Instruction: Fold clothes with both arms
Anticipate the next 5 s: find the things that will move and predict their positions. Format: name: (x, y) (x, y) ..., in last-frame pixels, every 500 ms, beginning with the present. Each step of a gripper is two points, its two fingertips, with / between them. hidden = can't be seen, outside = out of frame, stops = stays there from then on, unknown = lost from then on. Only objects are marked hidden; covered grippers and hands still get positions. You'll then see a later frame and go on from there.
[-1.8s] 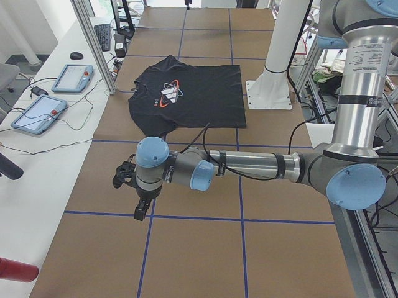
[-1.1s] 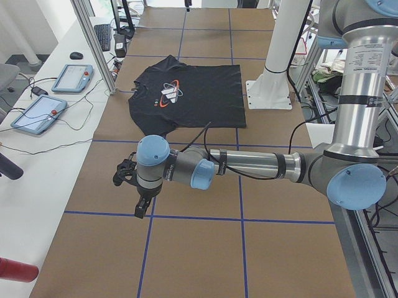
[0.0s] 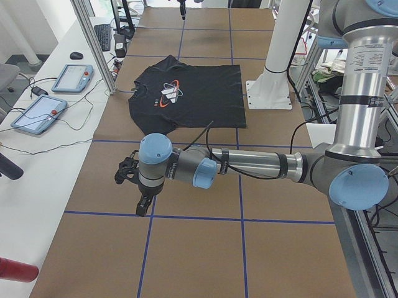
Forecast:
robot's left gripper: (143, 212)/(154, 191) (144, 213)/(154, 191) (144, 213)/(154, 191) (142, 211)/(153, 190) (141, 211)/(152, 190) (141, 211)/(152, 190) (142, 211)/(152, 190) (139, 202)/(151, 182) (139, 200)/(152, 180) (138, 198)/(151, 178) (143, 168)/(153, 151)
robot's right gripper: (185, 19)/(186, 14) (177, 32)/(176, 26) (170, 46)/(171, 41) (169, 53)/(171, 48) (170, 57)/(173, 52) (171, 58)/(173, 55) (169, 53)/(169, 53) (166, 57)/(166, 57) (164, 74)/(164, 74) (162, 78)/(163, 78) (160, 75)/(166, 71)

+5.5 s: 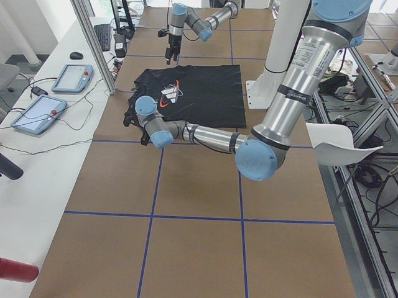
robot's left gripper: (147, 142)/(152, 127) (146, 138)/(150, 125) (147, 141)/(150, 132) (149, 141)/(152, 133) (151, 141)/(152, 137) (151, 133)/(151, 133) (151, 113)/(151, 113) (150, 105)/(150, 105) stops

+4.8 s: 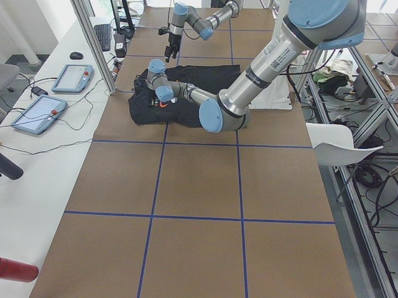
robot's left gripper: (150, 105)/(150, 105) (153, 102)/(152, 93) (168, 102)/(168, 88) (174, 98)/(174, 83) (171, 96)/(171, 81) (168, 97)/(168, 82) stops
robot's right gripper: (168, 62)/(174, 59) (171, 59)/(177, 56) (190, 53)/(196, 51) (218, 55)/(225, 52) (234, 60)/(241, 57) (239, 62)/(245, 59) (240, 64)/(246, 61) (239, 66)/(245, 62) (239, 66)/(244, 62) stops

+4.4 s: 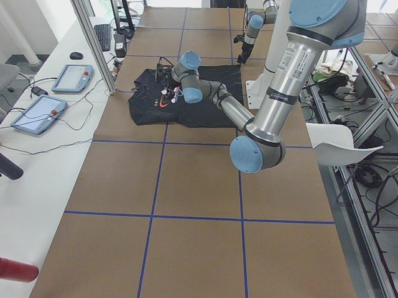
robot's left gripper: (165, 97)/(166, 82) (166, 97)/(166, 81) (166, 96)/(167, 81) (175, 97)/(174, 81) (208, 108)/(204, 92) (233, 116)/(227, 102) (243, 125)/(238, 113) (244, 128)/(240, 118) (245, 129)/(241, 120) stops
robot's right gripper: (239, 67)/(244, 63) (240, 67)/(243, 64) (241, 66)/(241, 65) (240, 61)/(240, 61) (241, 60)/(241, 60) (240, 60)/(240, 60) (238, 60)/(238, 60) stops

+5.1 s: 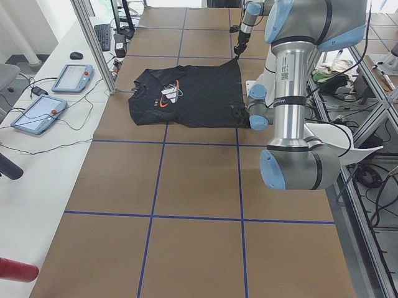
black printed T-shirt: (188, 97) (188, 96) (188, 95) (183, 94) (177, 94) (174, 95) (171, 96) (168, 97) (165, 97) stops
robot's left gripper: (246, 128)/(243, 122) (246, 123)/(246, 123) (249, 111)/(249, 111) (235, 93)/(235, 93) (207, 93)/(207, 92) (189, 105)/(189, 105) (181, 114)/(181, 114) (167, 113)/(167, 113) (153, 112)/(153, 112) (142, 118)/(142, 118) (137, 123)/(137, 122)
robot's right gripper: (237, 59)/(237, 59) (237, 59)/(237, 59) (237, 56)/(237, 56) (234, 48)/(234, 48) (215, 47)/(215, 47) (190, 44)/(190, 44) (177, 39)/(177, 39) (167, 48)/(167, 48) (164, 51)/(164, 51) (160, 55)/(160, 55) (158, 59)/(158, 59)

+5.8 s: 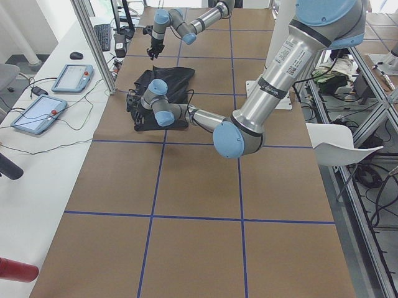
black printed T-shirt: (162, 99) (162, 99) (162, 99) (162, 99) (162, 99) (163, 98) (163, 98) (165, 96) (178, 88) (197, 82) (208, 78)
robot's left gripper: (136, 124)/(136, 118) (137, 122)/(137, 116) (137, 123)/(137, 117) (137, 123)/(137, 117) (137, 123)/(137, 117) (137, 122)/(137, 117) (137, 123)/(137, 117) (137, 123)/(137, 117) (138, 118)/(138, 112) (148, 110)/(148, 104) (165, 103)/(165, 96)
robot's right gripper: (153, 60)/(157, 58) (172, 65)/(179, 63) (185, 67)/(191, 64) (189, 70)/(194, 67) (191, 71)/(195, 69) (193, 70)/(194, 69) (193, 69)/(193, 69) (198, 63)/(198, 63) (212, 53)/(212, 53) (241, 55)/(241, 55) (256, 54)/(256, 54)

